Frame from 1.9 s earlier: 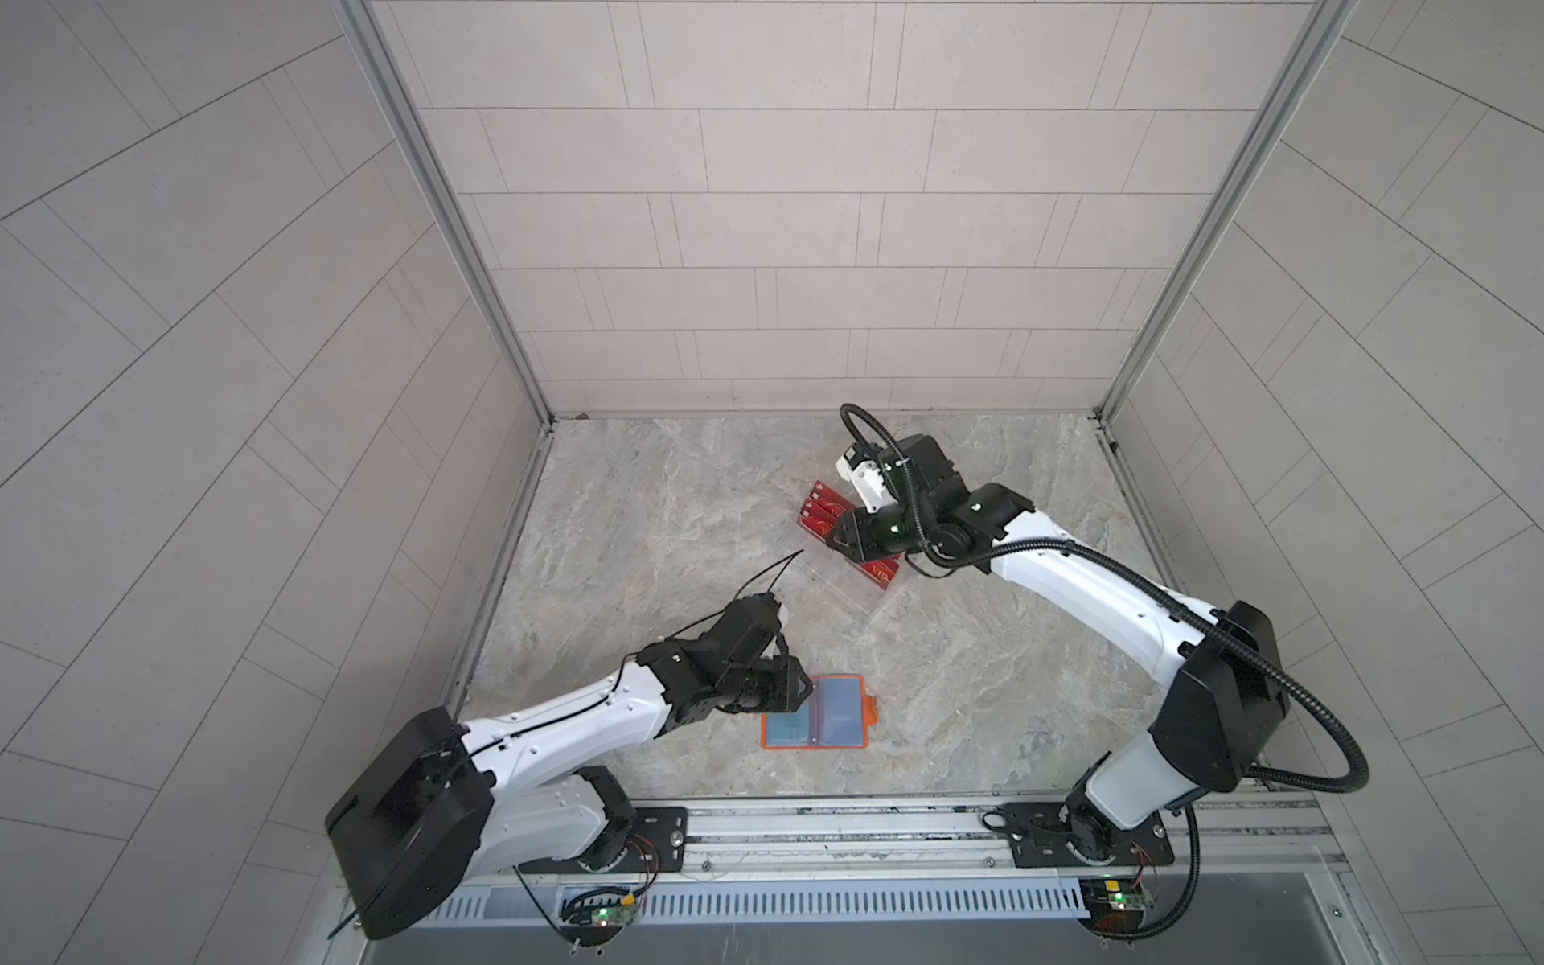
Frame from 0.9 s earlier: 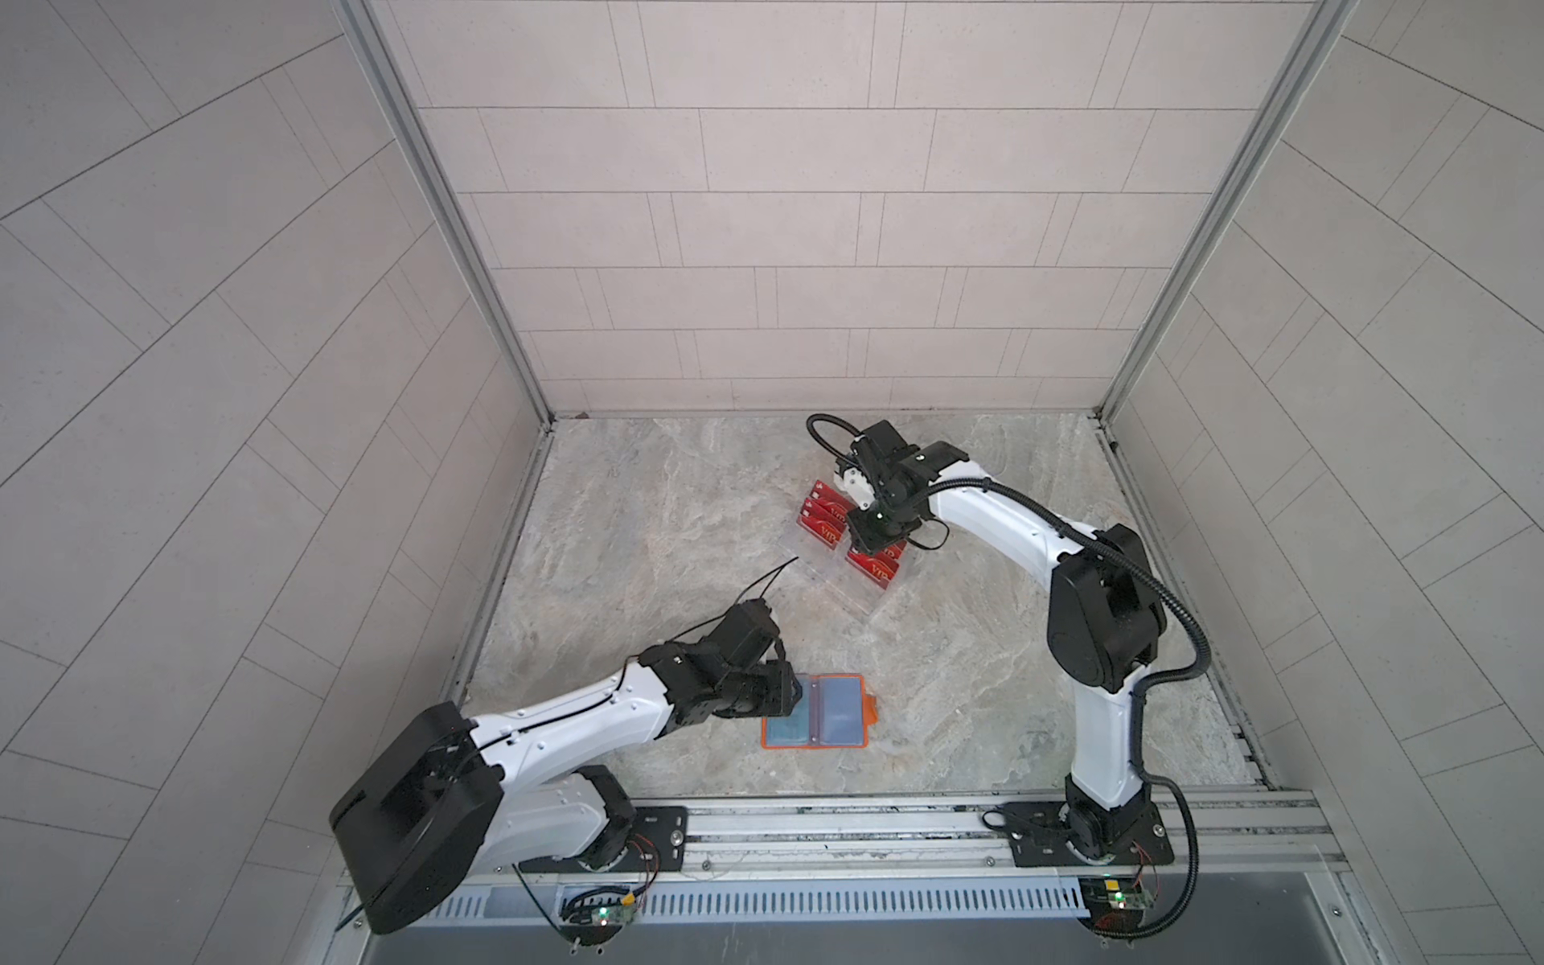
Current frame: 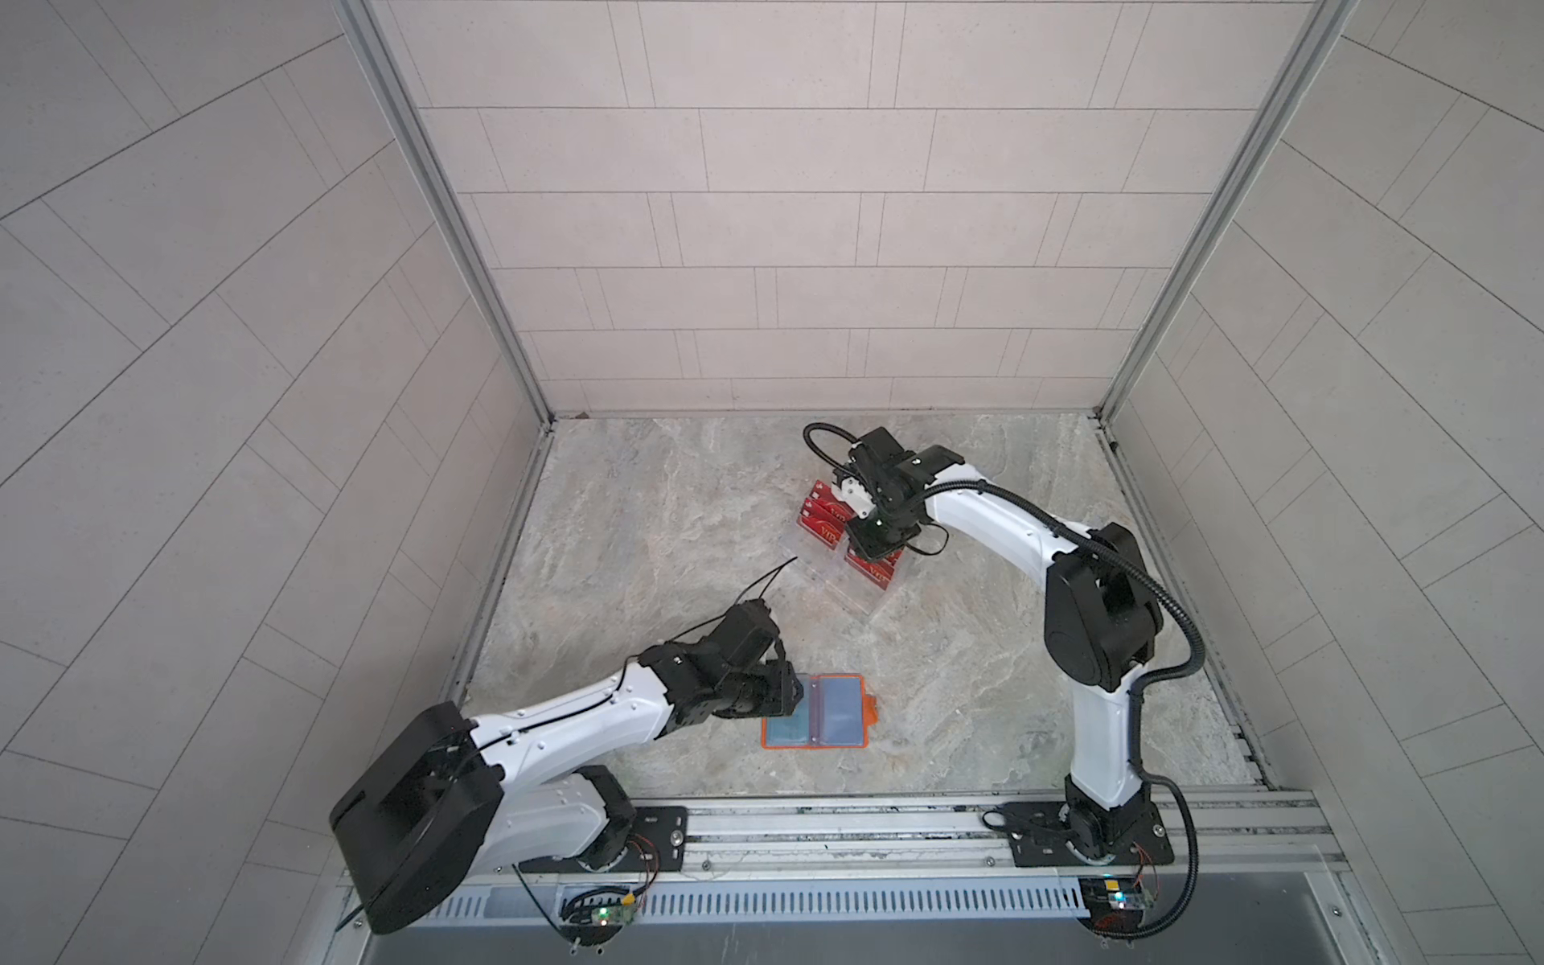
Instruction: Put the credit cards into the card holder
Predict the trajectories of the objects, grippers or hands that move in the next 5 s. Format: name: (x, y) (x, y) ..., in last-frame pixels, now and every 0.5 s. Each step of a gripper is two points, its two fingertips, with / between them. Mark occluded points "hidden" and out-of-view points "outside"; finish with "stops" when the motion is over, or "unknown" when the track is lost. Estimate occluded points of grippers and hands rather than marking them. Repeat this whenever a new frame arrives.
red credit card: (873, 560) (873, 560) (867, 551) (855, 568) (843, 650) (835, 704) (836, 714) stops
left gripper: (801, 700)/(801, 690) (801, 700)/(801, 690) (801, 695)/(801, 685) (787, 684)/(787, 674) (771, 694)/(771, 684) (785, 693)/(785, 683) stops
right gripper: (852, 536)/(866, 552) (854, 538)/(864, 550) (852, 529)/(859, 539) (849, 549)/(854, 558) (840, 631)/(845, 641) (833, 682)/(838, 692) (834, 692)/(839, 702) stops

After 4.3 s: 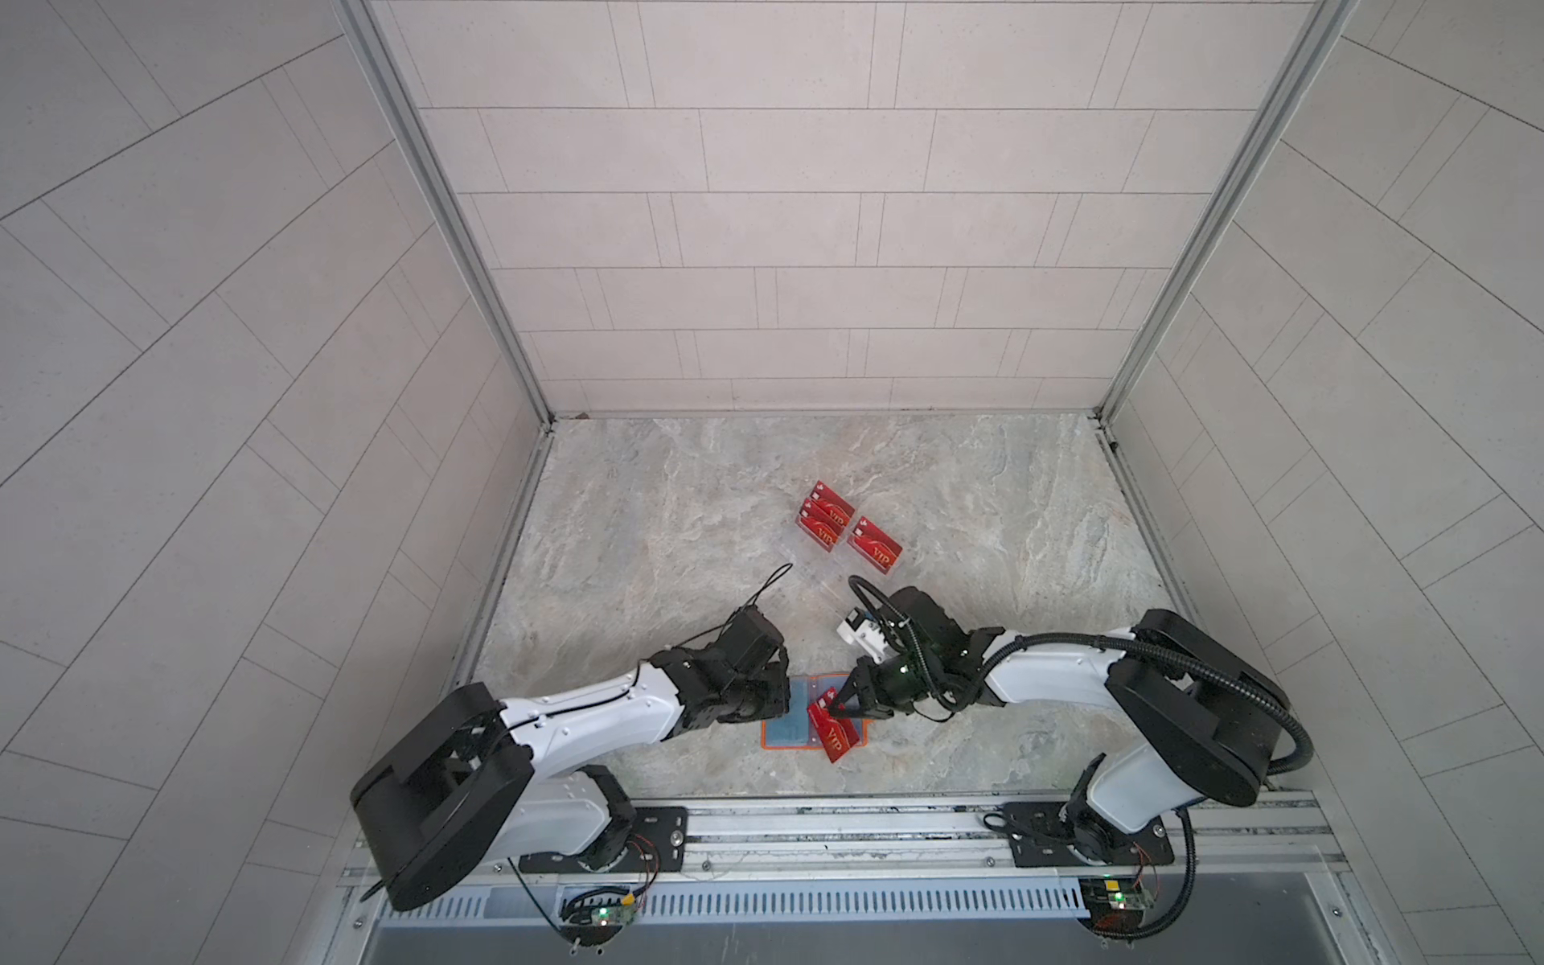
red credit card: (835, 726) (829, 720) (822, 714) (817, 706) (813, 703) (811, 703) (813, 704) (810, 704) stops
right gripper: (830, 702)/(835, 712) (825, 698)/(830, 707) (821, 693)/(826, 703) (818, 689)/(823, 698) (816, 688)/(821, 697) (816, 688)/(821, 698) (818, 690)/(823, 700) (814, 690)/(819, 700) (809, 692)/(814, 702) (801, 702)/(809, 714) (794, 712)/(803, 726)

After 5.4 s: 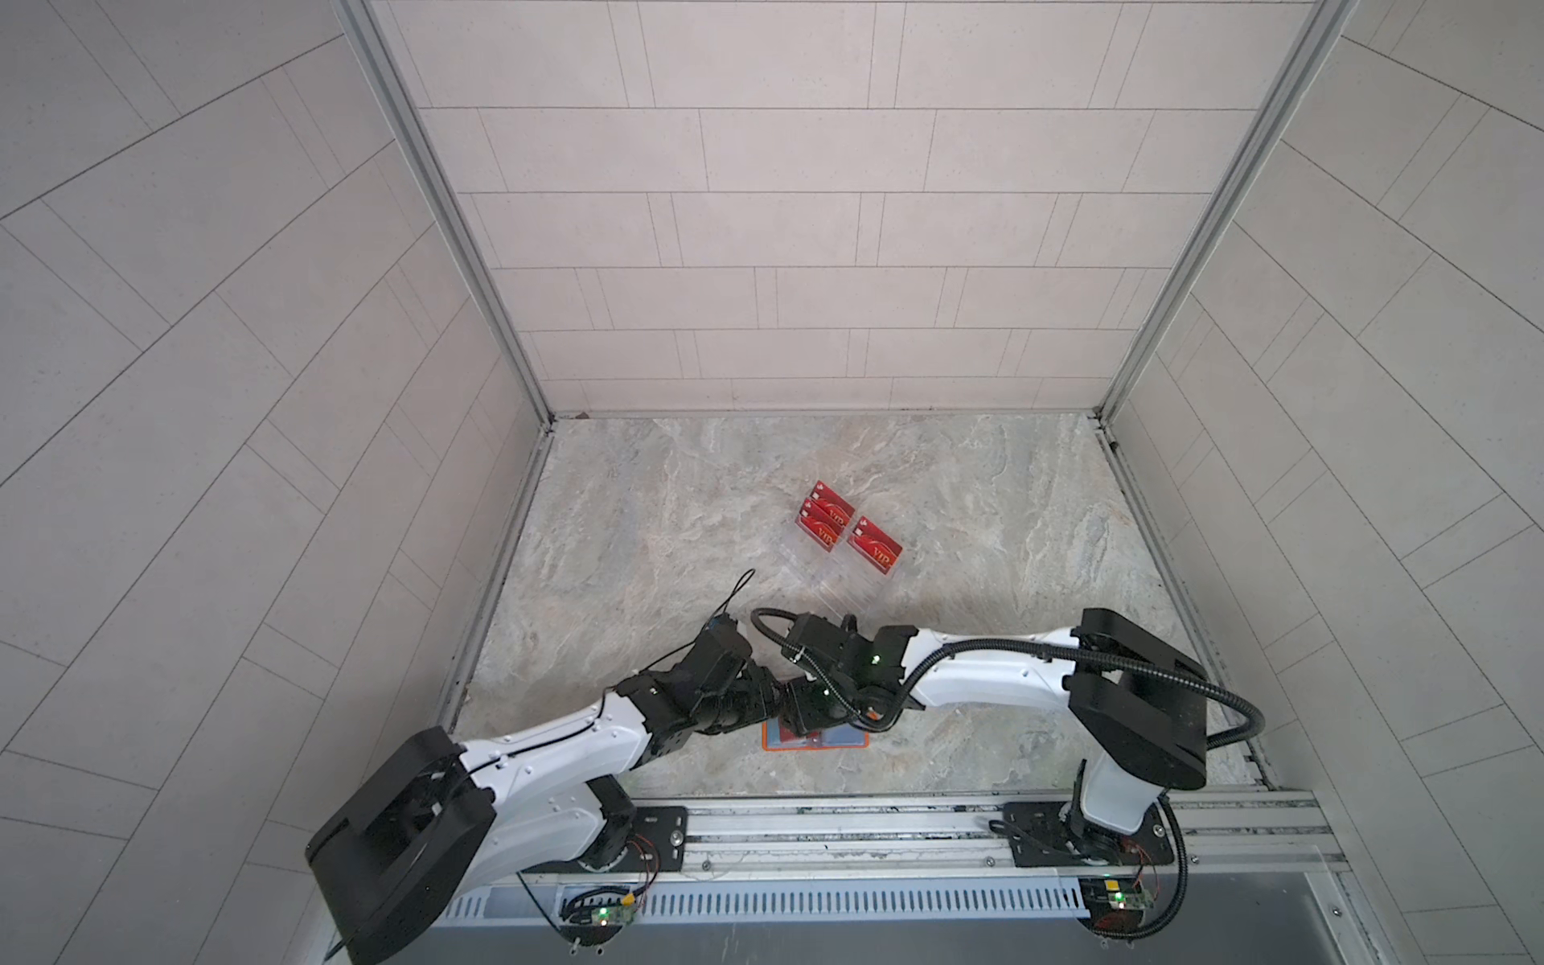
right gripper: (787, 719)/(799, 731) (787, 727)/(799, 741) (785, 733)/(797, 747) (783, 735)/(795, 749) (791, 721)/(803, 735) (806, 706)/(818, 720) (813, 710)/(824, 724) (820, 715)/(830, 727) (829, 715)/(838, 727) (839, 713)/(848, 725) (846, 709)/(855, 721)

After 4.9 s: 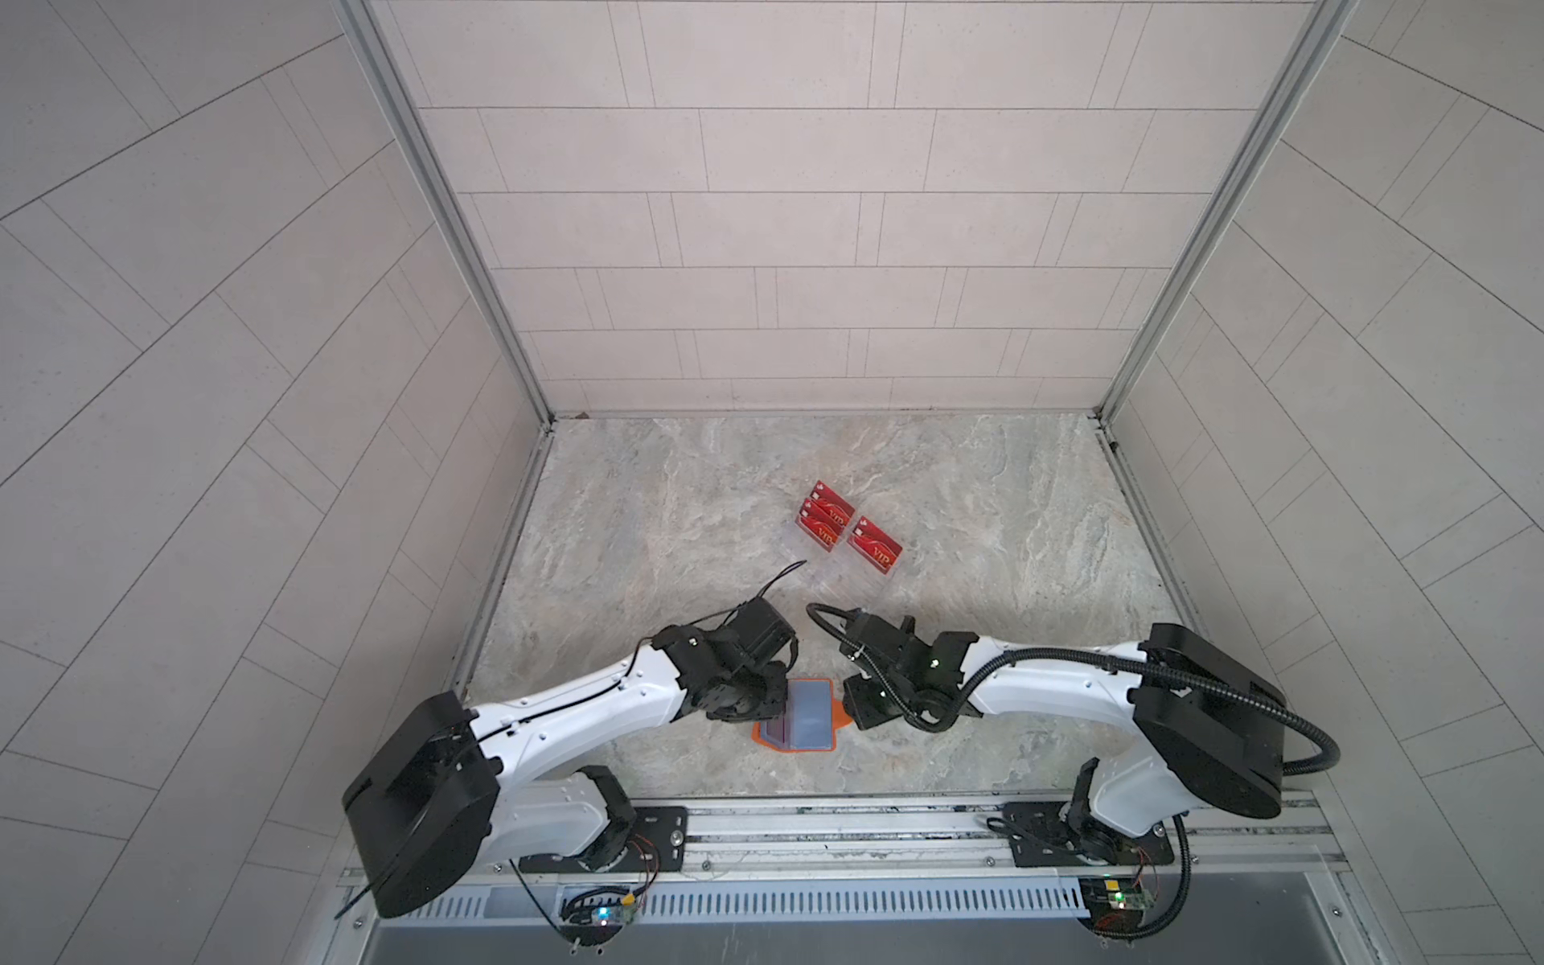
orange card holder: (799, 714) (808, 714) (823, 714) stops
left gripper: (779, 709)/(782, 700) (808, 707)/(811, 697) (839, 717)/(839, 707) (849, 719)/(849, 709) (844, 721)/(844, 711) (833, 713)/(833, 703) (816, 706)/(816, 696) (818, 711)/(820, 694) (819, 714)/(824, 689) stops
right gripper: (847, 712)/(856, 724) (842, 700)/(849, 712) (856, 671)/(864, 683) (835, 668)/(842, 678) (837, 685)/(844, 694) (837, 690)/(844, 700) (833, 688)/(840, 699) (840, 684)/(849, 697) (850, 685)/(860, 700) (851, 689)/(862, 706) (853, 694)/(865, 713)

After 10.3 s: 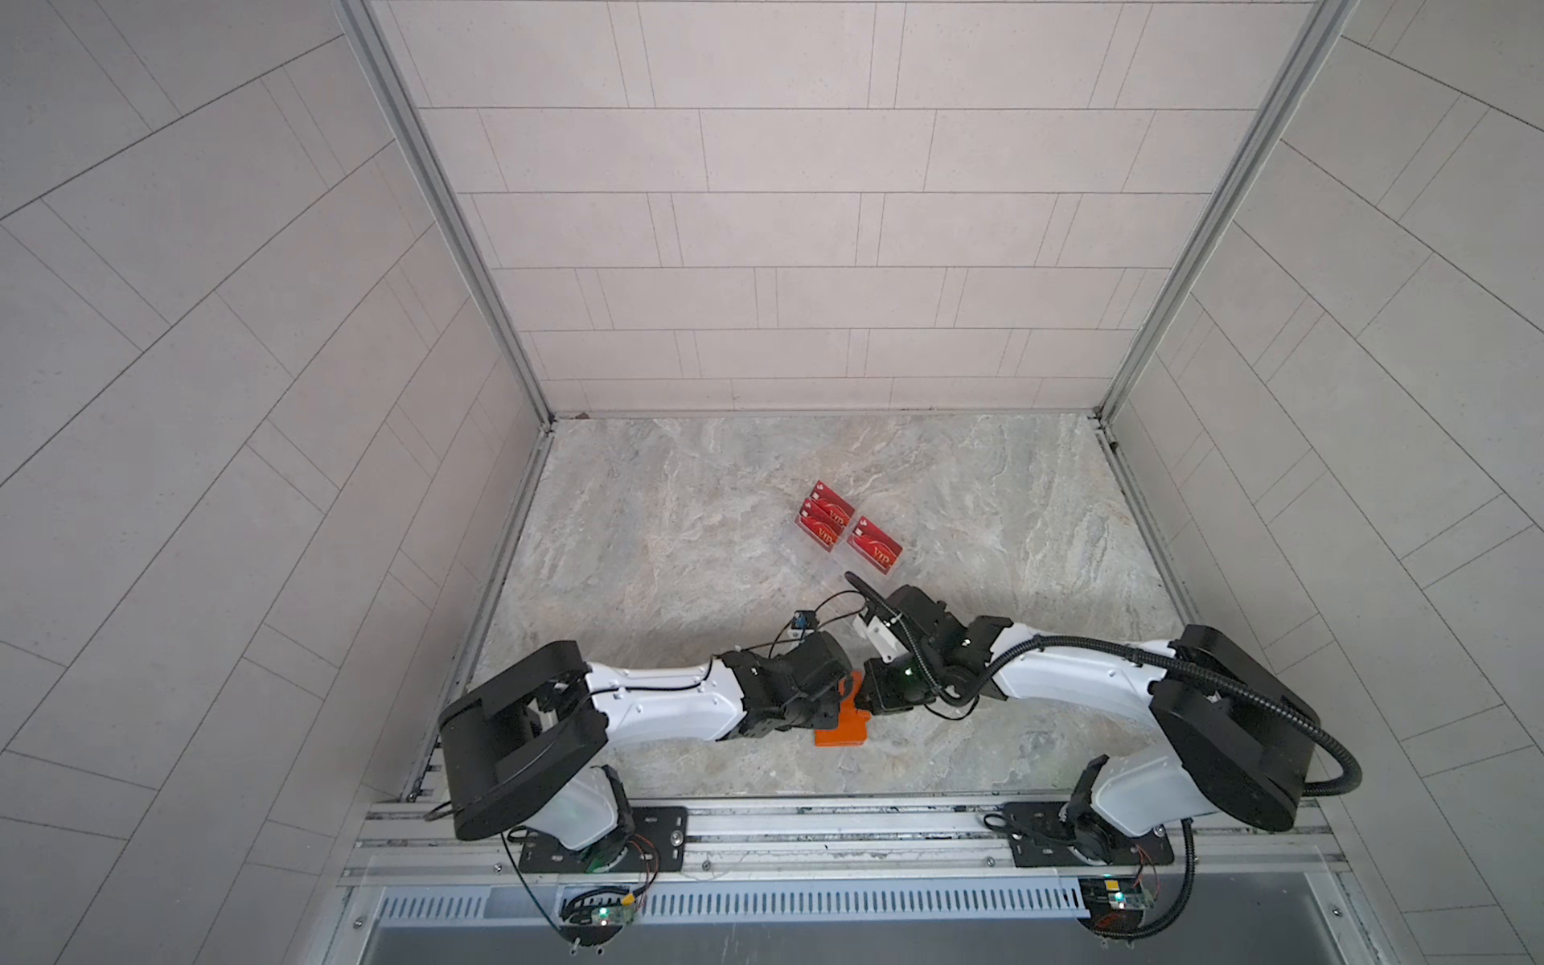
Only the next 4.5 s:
left gripper: (839, 714)/(849, 688) (840, 715)/(850, 688) (841, 716)/(851, 688) (842, 717)/(852, 688) (842, 717)/(852, 688) (842, 717)/(852, 688) (840, 717)/(848, 689) (836, 718)/(841, 692) (815, 687)/(817, 655) (791, 647)/(790, 608)
right gripper: (856, 697)/(866, 709) (859, 699)/(868, 711) (861, 700)/(869, 712) (864, 702)/(871, 714) (862, 702)/(870, 714) (860, 700)/(867, 712) (857, 702)/(864, 714) (849, 704)/(858, 716) (871, 645)/(879, 668) (901, 570)/(906, 608)

